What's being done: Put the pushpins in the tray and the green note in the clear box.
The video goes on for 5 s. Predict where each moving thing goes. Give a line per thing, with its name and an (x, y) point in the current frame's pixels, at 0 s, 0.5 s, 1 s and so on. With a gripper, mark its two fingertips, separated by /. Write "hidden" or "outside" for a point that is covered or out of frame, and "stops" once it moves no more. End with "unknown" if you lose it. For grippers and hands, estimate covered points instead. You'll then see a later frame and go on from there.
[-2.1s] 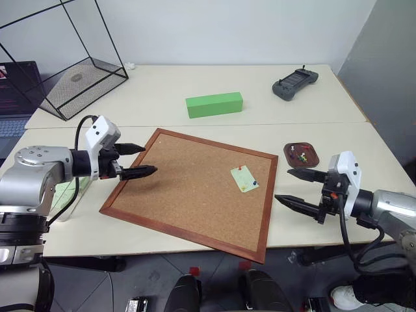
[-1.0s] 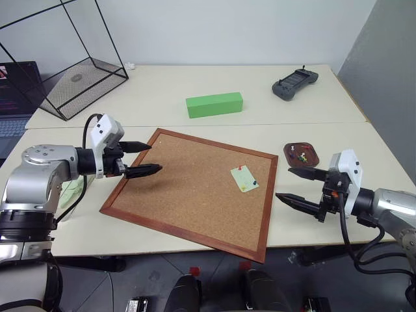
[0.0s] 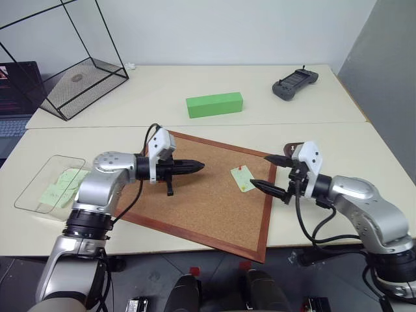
left gripper: (204, 164)/(205, 166) (210, 182)/(210, 183) (211, 182)/(211, 183) stops
right gripper: (264, 157)/(250, 180) (249, 155)/(233, 175) (240, 154)/(225, 171) (241, 157)/(230, 168) (241, 157)/(237, 162) (243, 158)/(238, 165) (240, 163)/(234, 173) (240, 162)/(235, 171) (240, 162)/(236, 168) (238, 162)/(238, 164) (242, 154)/(242, 156)

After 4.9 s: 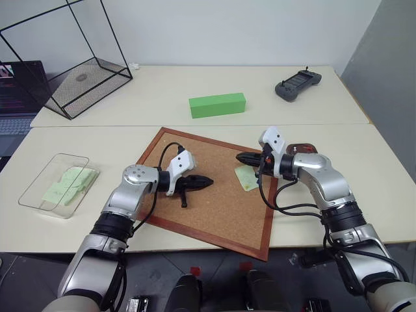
right gripper: (237, 155)/(236, 157) (265, 149)/(265, 151) (300, 145)/(299, 147) (306, 145)/(303, 147) (291, 156)/(284, 162) (263, 174)/(257, 183) (253, 175)/(249, 184) (253, 174)/(250, 182) (255, 169)/(252, 174) (257, 164)/(255, 166) (294, 142)/(292, 144)

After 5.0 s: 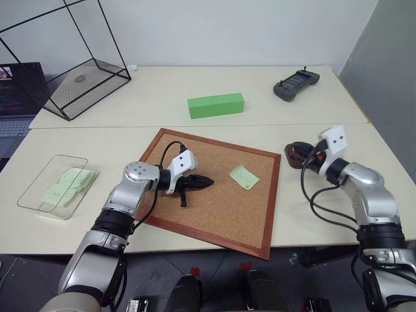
green note: (244, 177) (244, 177) (244, 177) (244, 177) (244, 177) (244, 177) (244, 177) (244, 177) (250, 158) (259, 146) (259, 146)
yellow pushpin: (248, 187) (248, 187) (248, 187) (248, 187) (248, 187) (248, 187) (248, 187) hidden hidden hidden (261, 158)
left gripper: (214, 181)/(214, 183) (214, 181)/(214, 183) (214, 181)/(214, 183) (214, 181)/(214, 183) (213, 181)/(213, 183) (213, 181)/(213, 183) (213, 181)/(213, 183) (213, 181)/(213, 183) (213, 181)/(213, 182) (215, 146)/(218, 151) (233, 150)/(238, 151)
right gripper: (294, 142)/(292, 144) (309, 142)/(307, 144) (312, 144)/(301, 148) (308, 143)/(294, 148) (260, 168)/(252, 183) (240, 175)/(233, 190) (239, 178)/(236, 185) (239, 179)/(238, 181) (248, 160)/(246, 162) (254, 152)/(254, 155) (252, 153)/(251, 157)

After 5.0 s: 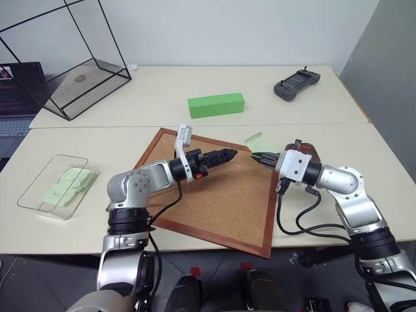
green note: (259, 146) (255, 147) (252, 149) (249, 150) (243, 159) (238, 160) (257, 169) (252, 170) (251, 170) (242, 166) (164, 149)
yellow pushpin: (261, 158) (257, 161) (253, 163) (249, 166) (246, 166) hidden hidden hidden hidden (303, 157) hidden
left gripper: (233, 150)/(238, 151) (239, 148)/(243, 149) (242, 149)/(246, 150) (246, 151)/(249, 151) (243, 157)/(244, 158) (238, 157)/(239, 158) (257, 164)/(258, 166) (252, 166)/(253, 168) (251, 165)/(252, 167) (242, 162)/(242, 164) (162, 148)/(164, 149)
right gripper: (252, 153)/(251, 157) (248, 157)/(247, 160) (244, 159)/(243, 162) (240, 162)/(239, 165) (237, 162)/(236, 165) (263, 140)/(262, 143) (312, 142)/(310, 144) (307, 146)/(304, 148) (310, 143)/(300, 146) (311, 141)/(299, 144) (256, 145)/(242, 166)

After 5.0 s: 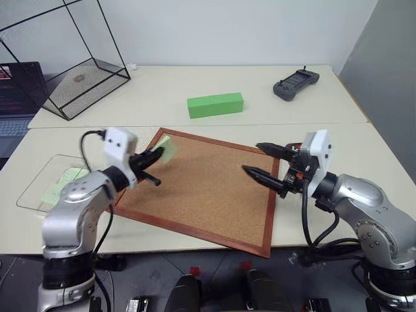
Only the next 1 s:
green note: (164, 149) (106, 159) (48, 170)
left gripper: (162, 148)/(164, 149) (105, 157)/(107, 158) (47, 167)/(49, 168)
right gripper: (256, 145)/(242, 166) (241, 139)/(227, 165) (225, 133)/(212, 164)

